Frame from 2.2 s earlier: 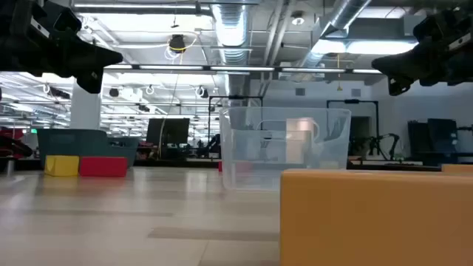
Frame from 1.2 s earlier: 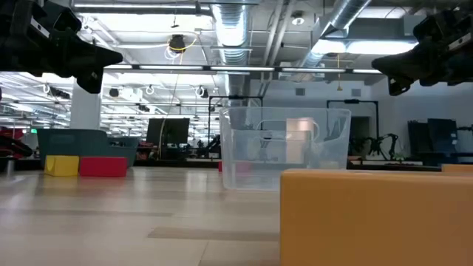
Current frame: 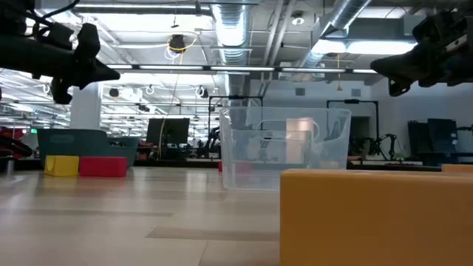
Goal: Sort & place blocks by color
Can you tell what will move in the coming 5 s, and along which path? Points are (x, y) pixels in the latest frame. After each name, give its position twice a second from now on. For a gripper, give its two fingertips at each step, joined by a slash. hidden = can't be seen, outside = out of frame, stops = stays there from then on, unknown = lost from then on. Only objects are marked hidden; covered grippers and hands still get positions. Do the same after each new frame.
yellow block: (329, 166) (329, 166) (329, 166) (329, 166) (329, 166) (329, 166) (329, 166) (329, 166) (329, 166) (329, 166) (318, 153)
robot's left gripper: (119, 78)/(119, 78) (123, 71)/(123, 71) (141, 49)/(141, 48) (158, 49)/(160, 40) (158, 49)/(160, 40) (162, 47)/(166, 39) (169, 52)/(172, 43) (173, 59)/(178, 50) (174, 60)/(178, 51) (173, 67)/(177, 58) (175, 57)/(178, 48)
robot's right gripper: (374, 66)/(371, 69) (361, 63)/(360, 66) (350, 49)/(350, 53) (306, 21)/(307, 22) (285, 26)/(288, 29) (292, 85)/(299, 87) (316, 135)/(320, 133) (328, 160)/(332, 159) (328, 162)/(332, 160) (331, 172)/(337, 171) (315, 162)/(319, 162)

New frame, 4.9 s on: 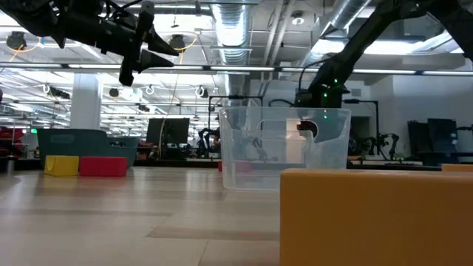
yellow block: (325, 160) (278, 119) (207, 74) (126, 29) hidden hidden hidden hidden hidden hidden hidden
robot's left gripper: (175, 63)/(179, 54) (164, 32)/(166, 22) (155, 25)/(155, 15) (149, 8)/outside (128, 14)/(128, 1) (131, 24)/(131, 11) (133, 31)/(134, 18) (135, 34)/(138, 23) stops
robot's right gripper: (321, 167)/(325, 167) (276, 124)/(281, 127) (210, 73)/(217, 84) (117, 26)/(127, 45) outside outside outside outside outside outside outside

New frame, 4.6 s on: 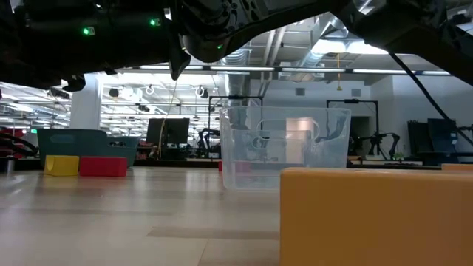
robot's left gripper: (135, 35)/(138, 24) (136, 37)/(139, 26) (136, 37)/(140, 27) (136, 46)/(140, 37) (147, 56)/(151, 47) (160, 41)/(163, 29) (170, 32)/(172, 23) (186, 40)/(190, 35) (179, 50)/(185, 44) (175, 52)/(182, 47) (177, 55)/(183, 50)
robot's right gripper: outside outside/(8, 49) (85, 65)/(89, 69) (147, 46)/(147, 46) (188, 0)/(189, 1) outside (229, 36)/(229, 36) (232, 97)/(234, 99) (219, 123)/(221, 125) (222, 131)/(230, 133) (224, 157)/(240, 162)

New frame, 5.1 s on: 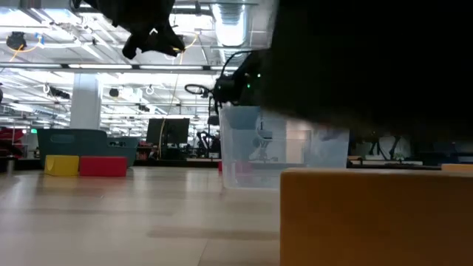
robot's left gripper: (178, 55)/(184, 50) (179, 55)/(185, 50) (173, 65)/(179, 60) (174, 65)/(179, 60) (169, 67)/(174, 62) (171, 64)/(174, 60) (172, 62)/(177, 58) (179, 62)/(185, 56) (177, 62)/(184, 56) (177, 65)/(183, 59) (176, 66)/(182, 61)
robot's right gripper: (225, 161)/(240, 164) (230, 147)/(232, 146) (229, 148)/(224, 146) (228, 151)/(222, 147) (242, 128)/(238, 128) (305, 120)/(299, 129) (306, 135)/(288, 130) (259, 141)/(249, 135) (217, 123)/(228, 124) (222, 152)/(239, 153) (229, 154)/(234, 153)

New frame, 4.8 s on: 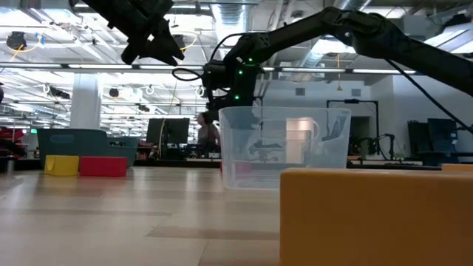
robot's left gripper: (178, 64)/(183, 59) (173, 70)/(178, 66) (172, 71)/(178, 66) (171, 71)/(177, 66) (172, 71)/(178, 66) (172, 72)/(177, 67) (174, 70)/(178, 65) (169, 76)/(171, 71) (165, 79)/(167, 74) (164, 80)/(166, 75) (161, 78)/(164, 73)
robot's right gripper: (229, 155)/(238, 153) (233, 152)/(233, 152) (231, 149)/(231, 149) (222, 140)/(222, 141) (204, 134)/(206, 135) (214, 142)/(215, 142) (216, 163)/(217, 163) (218, 164)/(218, 165) (217, 156)/(218, 157) (222, 158)/(223, 159) (220, 158)/(222, 160)

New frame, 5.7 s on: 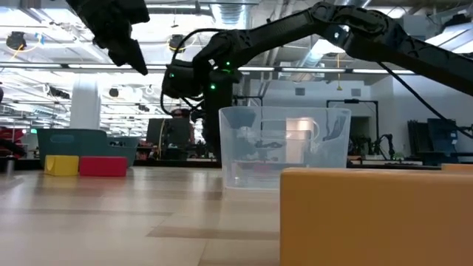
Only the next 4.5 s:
robot's left gripper: (146, 74)/(143, 69) (143, 77)/(139, 74) (144, 78)/(141, 75) (146, 77)/(144, 73) (147, 78)/(146, 75) (150, 76)/(149, 73) (151, 76)/(150, 72) (158, 72)/(157, 68) (203, 75)/(206, 70) (228, 99)/(235, 92)
robot's right gripper: (222, 160)/(222, 160) (220, 157)/(220, 157) (226, 160)/(226, 161) (232, 164)/(232, 164) (231, 159)/(231, 159) (232, 159)/(233, 160) (233, 159)/(233, 159) (235, 133)/(236, 133) (249, 81)/(249, 81) (263, 29)/(263, 29)

